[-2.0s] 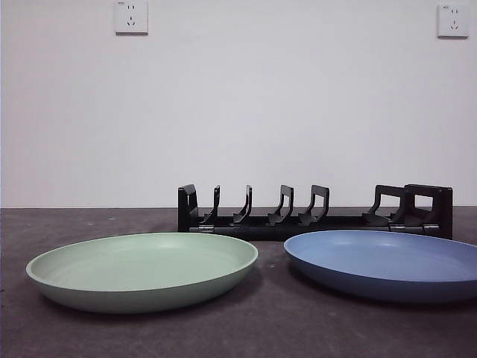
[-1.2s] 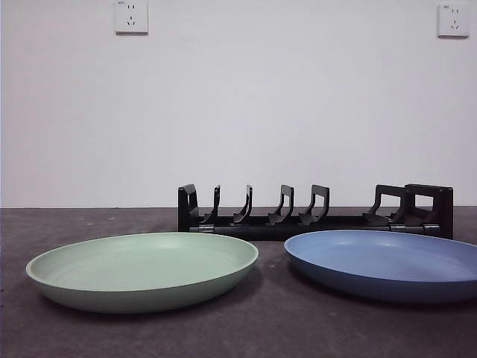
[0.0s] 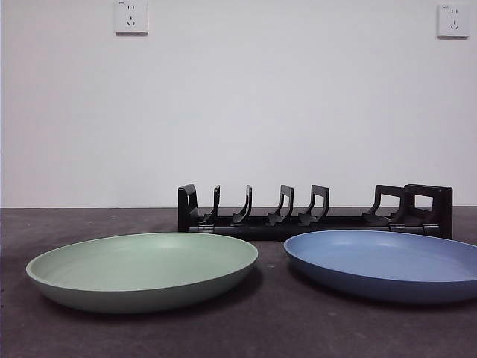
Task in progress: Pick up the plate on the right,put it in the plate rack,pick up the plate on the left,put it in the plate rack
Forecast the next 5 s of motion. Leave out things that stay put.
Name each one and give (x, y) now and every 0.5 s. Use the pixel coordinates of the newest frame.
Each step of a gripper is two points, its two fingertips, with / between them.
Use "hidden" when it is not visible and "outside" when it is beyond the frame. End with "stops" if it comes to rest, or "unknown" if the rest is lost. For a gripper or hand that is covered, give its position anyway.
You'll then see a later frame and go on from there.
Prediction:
blue plate: (391, 265) (391, 265) (391, 265) (391, 265) (391, 265) (391, 265) (390, 265) (383, 224) (366, 89) (338, 27) (329, 12)
left gripper: outside outside outside outside outside outside outside outside outside (232, 15)/(257, 0) (244, 30)/(264, 0)
right gripper: outside outside outside (465, 64)/(476, 79) (447, 187)/(476, 197) (440, 241)/(476, 250) (451, 257)/(474, 264) (454, 221)/(463, 225) (438, 76)/(446, 82) (411, 39)/(415, 47) (399, 34)/(403, 41)

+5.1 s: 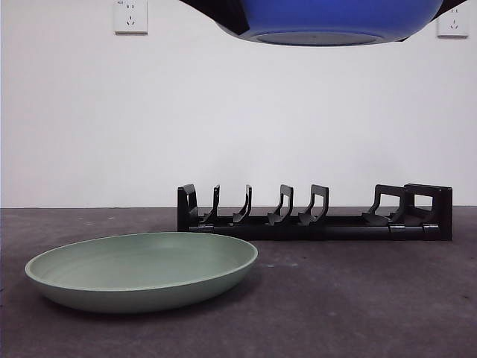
blue plate: (328, 11) (315, 17) (282, 27) (252, 27) (253, 97) (246, 148) (238, 166) (238, 171) stops
left gripper: (245, 32)/(265, 0) (254, 26)/(256, 17) (255, 25)/(256, 18) outside (268, 71)/(269, 67) (263, 126)/(265, 122) (255, 145)/(260, 141) (246, 150)/(263, 146) (237, 87)/(259, 79) outside outside
right gripper: (398, 34)/(402, 41) (388, 25)/(394, 37) (376, 0)/(394, 22) outside outside (409, 25)/(454, 65) (402, 25)/(447, 63) (401, 23)/(445, 62) (397, 23)/(440, 61) (324, 63)/(367, 99) (248, 164)/(297, 190)

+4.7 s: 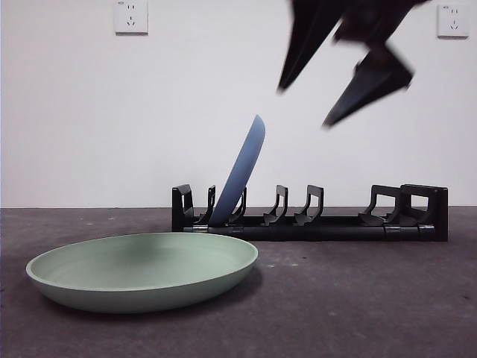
green plate: (142, 271) (142, 271) (142, 271) (129, 275) (180, 151) (235, 22) (234, 13) (230, 3) (227, 0) (260, 0) (302, 3)
left gripper: outside outside outside outside outside outside (135, 16)/(154, 0) (151, 5)/(158, 0) outside outside outside
right gripper: (280, 91)/(324, 126) (227, 211)/(280, 231) (224, 256)/(261, 266) (228, 260)/(241, 262) (283, 148)/(290, 151) (336, 34)/(342, 40) (327, 35)/(332, 43) (321, 21)/(325, 29) (317, 3)/(325, 19) outside outside

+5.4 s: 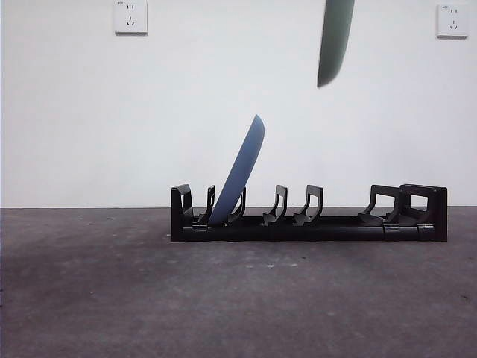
green plate: (338, 15) (322, 95) (310, 144) (306, 159) (304, 170) (310, 172) (314, 172) stops
left gripper: outside (341, 67)/(344, 64) (333, 125)/(335, 121) (329, 141)/(332, 137) (327, 154)/(329, 149) (328, 151)/(338, 147) (318, 116)/(338, 112) (277, 8)/(297, 0) outside outside outside

